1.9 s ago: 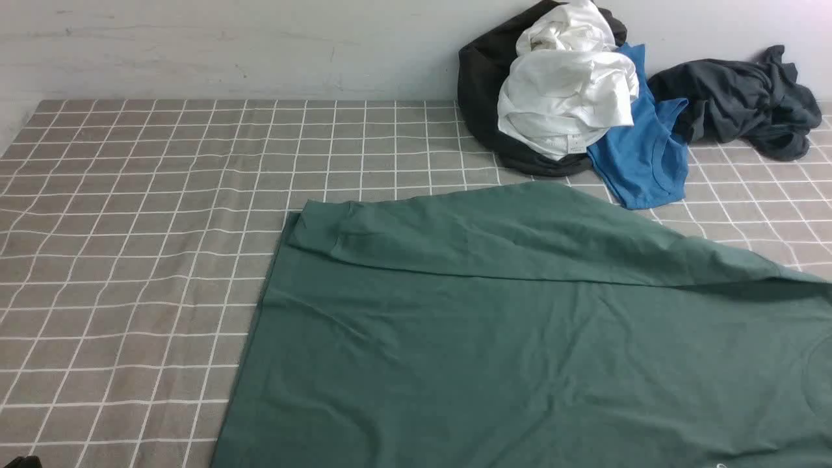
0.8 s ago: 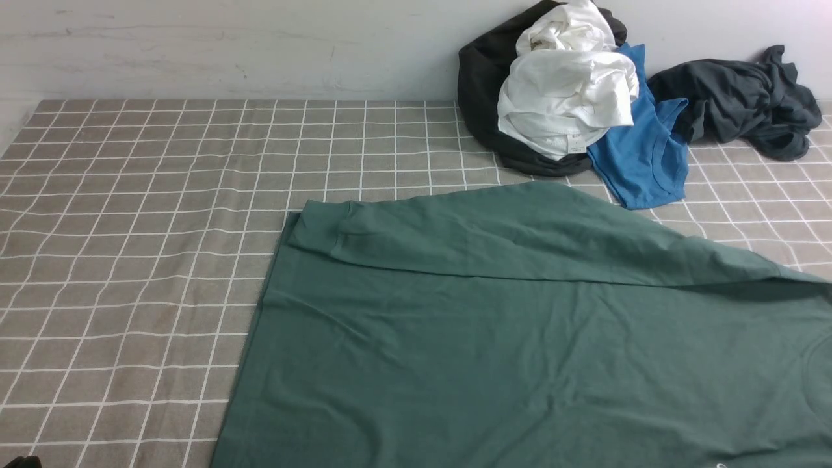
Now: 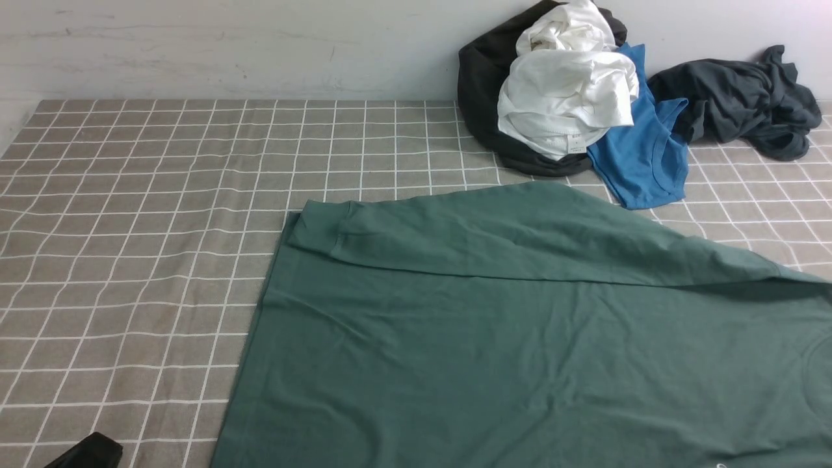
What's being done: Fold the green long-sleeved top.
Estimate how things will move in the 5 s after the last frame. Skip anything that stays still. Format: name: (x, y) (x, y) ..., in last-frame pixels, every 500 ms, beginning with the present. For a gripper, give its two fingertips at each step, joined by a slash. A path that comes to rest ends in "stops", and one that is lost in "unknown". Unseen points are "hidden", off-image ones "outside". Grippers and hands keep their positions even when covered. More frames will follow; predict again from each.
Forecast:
robot's left gripper: (107, 450)/(107, 450) (82, 407)/(82, 407) outside outside outside (350, 377)/(351, 379) (316, 338)/(337, 357) (279, 208)/(325, 223) (301, 218)/(343, 229) (321, 238)/(337, 240) (311, 207)/(314, 207)
robot's right gripper: outside outside (765, 383)/(765, 383) (724, 433)/(724, 433) (721, 416)/(721, 416) (729, 416)/(729, 416) (763, 416)/(763, 416) (755, 351)/(755, 351) (728, 366)/(728, 366) (726, 357)/(726, 357) (726, 349)/(726, 349)

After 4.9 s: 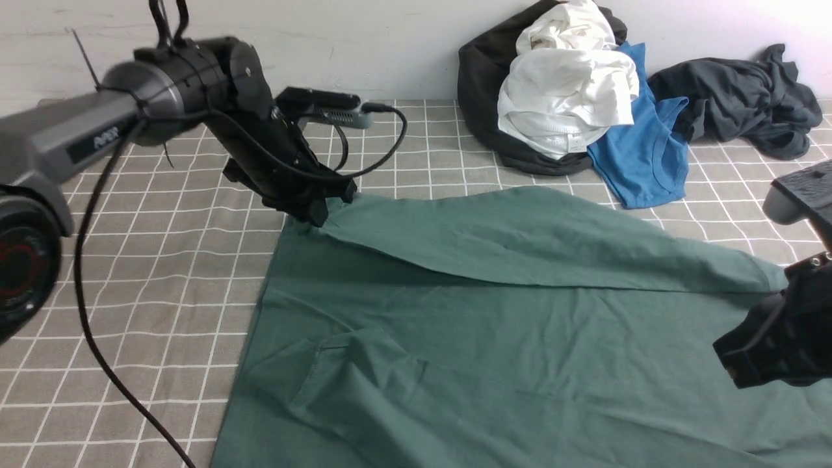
green long-sleeved top: (523, 343) (519, 348) (515, 353) (512, 357) (511, 358) (510, 359) stops
robot's left gripper: (320, 218)/(323, 218) (271, 342)/(275, 343) (257, 426)/(287, 438) outside outside outside outside outside outside outside outside
robot's right gripper: (725, 355)/(725, 355) (731, 370)/(731, 370) (706, 458)/(706, 458) outside outside outside outside outside outside outside outside

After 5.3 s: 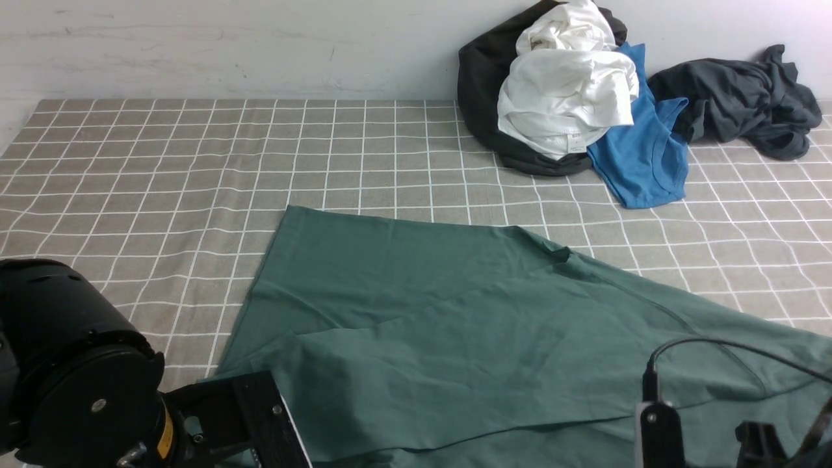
green long-sleeved top: (504, 360) (499, 343) (494, 326) (492, 316) (494, 317) (494, 313) (494, 313) (498, 313) (503, 313) stops
robot's left gripper: outside (199, 262)/(200, 264) (280, 189)/(282, 192) (245, 186)/(268, 204) (249, 199)/(278, 215) (248, 202)/(278, 219) (255, 220)/(275, 231) (302, 231)/(302, 231) (307, 234)/(307, 234) (307, 234)/(307, 234) (317, 235)/(317, 235)
robot's right gripper: outside (717, 323)/(718, 320) (660, 270)/(662, 267) (662, 230)/(688, 207) (537, 310)/(556, 291) (579, 235)/(599, 225) (635, 124)/(660, 114) (679, 394)/(704, 385) (822, 336)/outside outside outside

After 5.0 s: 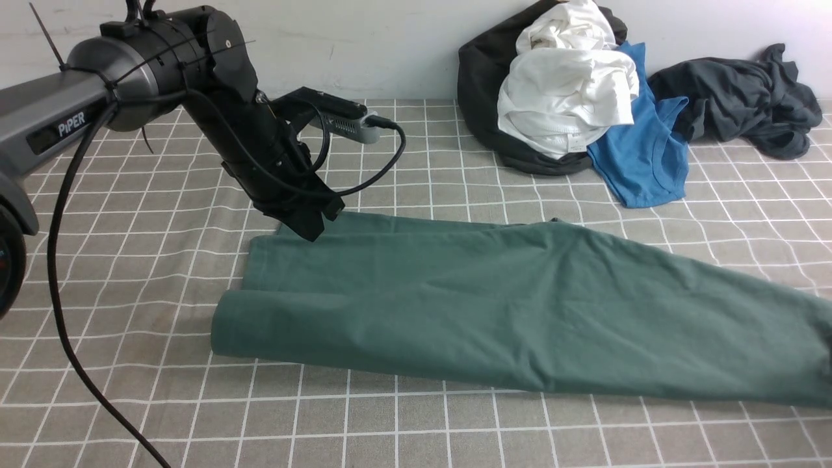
green long-sleeved top: (510, 313) (510, 313) (552, 306) (490, 295) (465, 312) stops
robot's left gripper: (317, 235)/(317, 235) (317, 235)/(317, 235) (242, 177)/(242, 177) (190, 140)/(190, 140) (193, 130)/(193, 130) (345, 247)/(345, 247) (340, 319)/(340, 319) (228, 247)/(228, 247) outside outside outside
robot's right gripper: outside outside outside (452, 161)/(455, 160) (323, 247)/(352, 234) (546, 228)/(571, 214) (702, 248)/(709, 246) outside outside outside outside

